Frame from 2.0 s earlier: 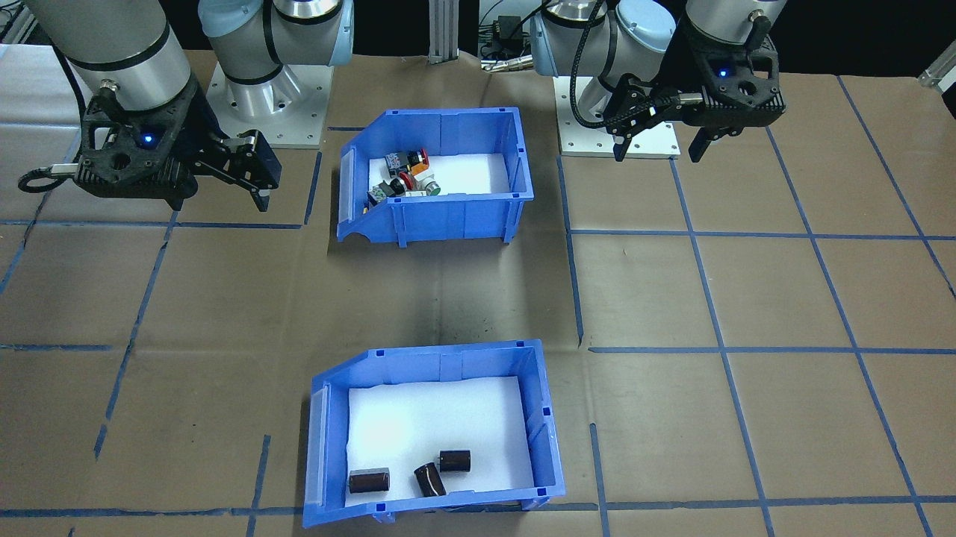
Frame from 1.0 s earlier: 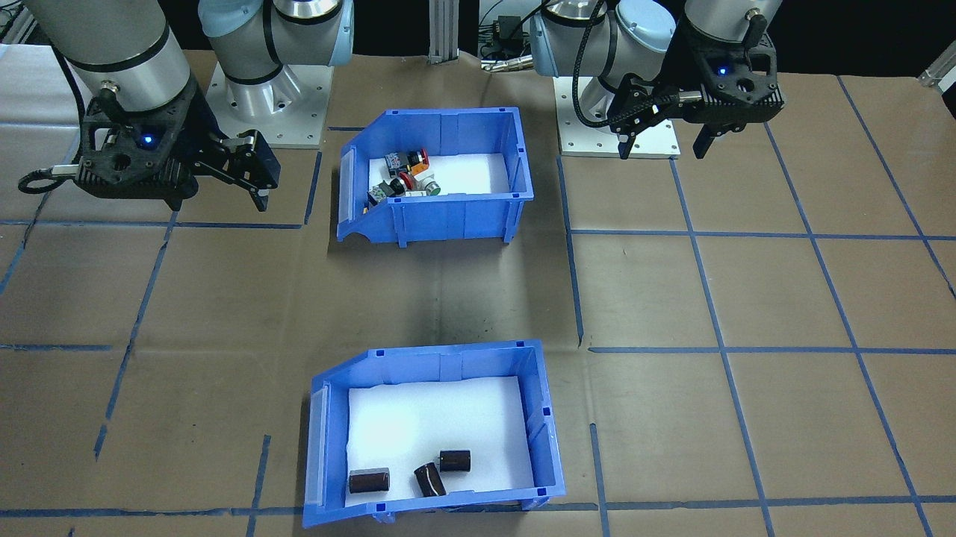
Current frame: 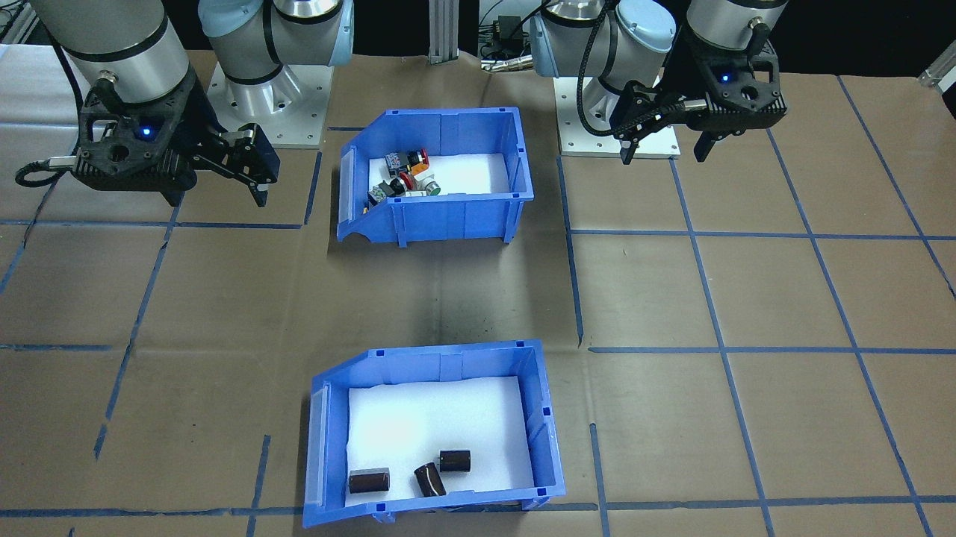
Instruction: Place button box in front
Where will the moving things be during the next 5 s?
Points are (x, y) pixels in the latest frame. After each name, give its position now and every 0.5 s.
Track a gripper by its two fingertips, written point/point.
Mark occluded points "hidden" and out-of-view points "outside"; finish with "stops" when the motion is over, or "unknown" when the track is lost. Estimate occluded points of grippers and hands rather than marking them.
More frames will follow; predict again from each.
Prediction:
blue bin with black cylinders: (433, 431) (433, 431) (433, 431) (433, 431) (433, 431) (433, 431) (433, 431) (433, 431) (433, 431) (417, 433) (397, 435)
left gripper: (175, 206)/(261, 206) (175, 208)/(264, 203) (177, 221)/(266, 203) (236, 256)/(306, 229) (317, 297)/(362, 265) (397, 339)/(418, 301) (443, 369)/(451, 332) (455, 386)/(460, 354) (453, 398)/(458, 369) (438, 395)/(443, 371) (420, 387)/(424, 368)
right gripper: (626, 164)/(701, 161) (621, 167)/(694, 165) (611, 169)/(677, 160) (586, 158)/(639, 144) (556, 142)/(594, 125) (526, 126)/(549, 106) (506, 125)/(520, 102) (486, 134)/(495, 110) (459, 143)/(465, 120) (453, 144)/(457, 124) (453, 143)/(456, 125)

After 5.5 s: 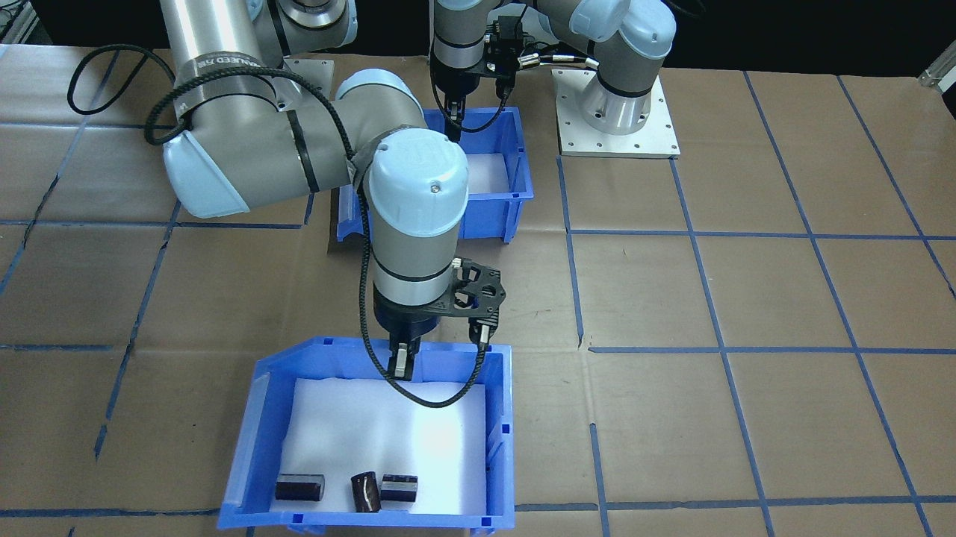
blue bin with push buttons: (436, 176) (435, 178) (438, 187) (447, 214) (456, 241) (456, 282) (444, 339) (432, 396) (426, 422) (424, 429) (423, 436)
blue bin with black cylinders: (375, 437) (288, 451) (217, 447) (182, 399) (147, 351) (128, 321) (127, 313) (126, 304) (127, 300) (129, 298) (133, 295)
left gripper: (400, 379)/(405, 365) (306, 395)/(313, 381) (226, 390)/(236, 377) (180, 338)/(191, 327) (135, 286)/(145, 278) (109, 255)/(120, 248) (107, 248)/(117, 241) (104, 241)/(114, 235) (106, 238)/(116, 232) (110, 238)/(119, 232) (115, 235)/(124, 229)
right gripper: (453, 142)/(454, 127) (447, 142)/(450, 129) (446, 149)/(450, 138) (456, 172)/(460, 162) (465, 196)/(470, 186) (468, 235)/(472, 225) (461, 293)/(466, 281) (455, 350)/(459, 338) (451, 377)/(456, 364) (449, 387)/(454, 371) (446, 395)/(453, 376)

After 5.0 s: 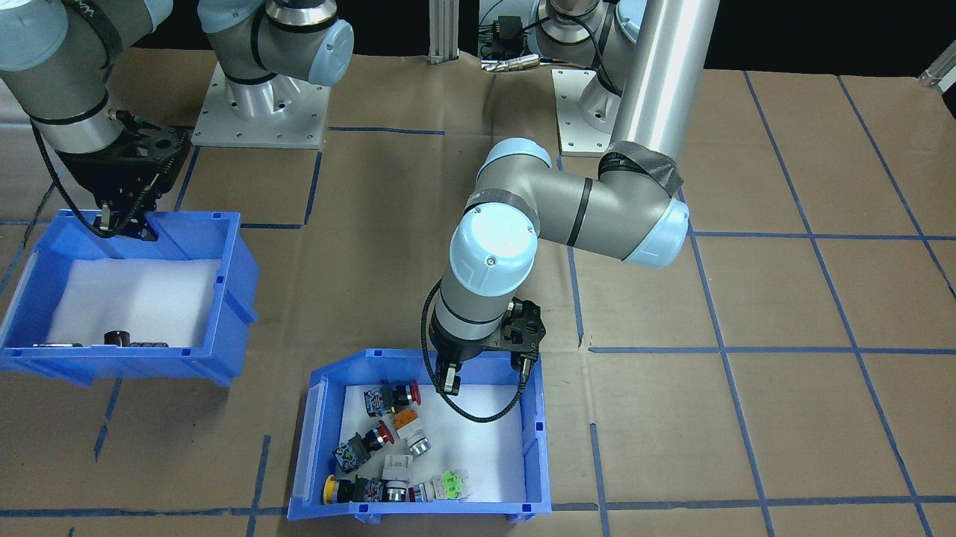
blue bin with black cylinders: (131, 297) (152, 266) (177, 240) (217, 224) (255, 214) (291, 218) (327, 221) (356, 230) (382, 241) (396, 246) (396, 246)
left gripper: (113, 237)/(122, 231) (140, 206)/(149, 201) (170, 179)/(179, 175) (209, 164)/(217, 160) (250, 156)/(257, 151) (297, 163)/(301, 157) (343, 170)/(345, 163) (373, 181)/(374, 173) (399, 195)/(400, 185) (383, 197)/(393, 182) (324, 188)/(354, 164)
right gripper: (447, 395)/(453, 377) (443, 390)/(456, 362) (453, 369)/(480, 335) (495, 309)/(553, 284) (532, 259)/(611, 242) (558, 227)/(635, 221) (584, 196)/(659, 199) (596, 191)/(671, 196) (604, 196)/(680, 200) stops

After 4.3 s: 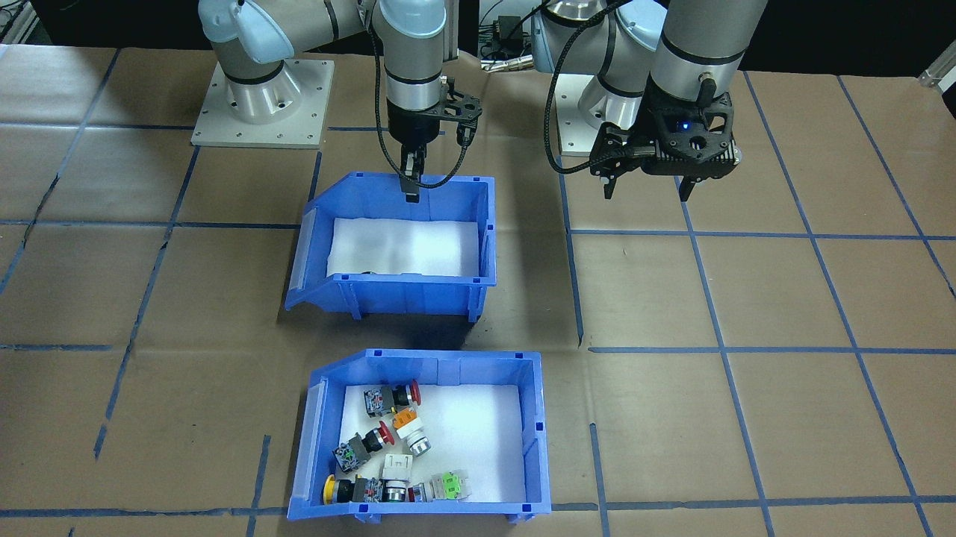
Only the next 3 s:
left gripper: (412, 201)/(412, 191) (353, 193)/(373, 173) (294, 184)/(334, 155) (237, 181)/(298, 152) (190, 189)/(270, 172) (172, 202)/(256, 197) (187, 198)/(270, 197)
right gripper: (608, 198)/(684, 201) (605, 200)/(681, 203) (602, 201)/(677, 205) (597, 200)/(671, 205) (591, 198)/(664, 203) stops

